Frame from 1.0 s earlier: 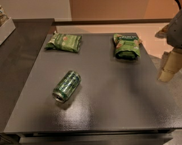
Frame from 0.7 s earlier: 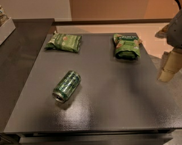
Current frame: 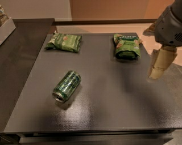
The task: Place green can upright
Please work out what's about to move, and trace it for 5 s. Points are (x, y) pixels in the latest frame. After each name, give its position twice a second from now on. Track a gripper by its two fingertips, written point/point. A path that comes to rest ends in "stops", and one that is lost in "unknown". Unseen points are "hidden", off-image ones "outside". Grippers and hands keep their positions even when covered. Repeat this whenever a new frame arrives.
green soda can: (67, 86) (67, 86) (67, 86) (67, 86) (67, 86) (67, 86) (67, 86) (67, 86) (68, 88) (68, 85) (67, 78)
robot gripper: (151, 80)/(144, 34) (133, 79)/(119, 31) (115, 79)/(93, 32) (103, 84)/(73, 42) (95, 90)/(60, 53) (91, 96)/(51, 66) (88, 101)/(47, 74) (83, 102)/(49, 80) (74, 100)/(56, 86) (72, 98)/(56, 84) (69, 90)/(56, 76)

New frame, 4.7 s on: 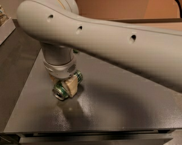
green soda can: (68, 85) (67, 75) (67, 67) (67, 64) (68, 64) (71, 65) (73, 66) (75, 67) (76, 68) (77, 69) (77, 70)
robot gripper: (71, 97)/(56, 84) (68, 87)/(56, 72) (65, 78)/(58, 60) (62, 73)/(59, 55) (63, 71)/(63, 53) (64, 70)/(67, 54) (66, 70)/(71, 55) (68, 71)/(73, 56) (69, 71)/(74, 57) (70, 72)/(75, 58) (71, 73)/(76, 59)

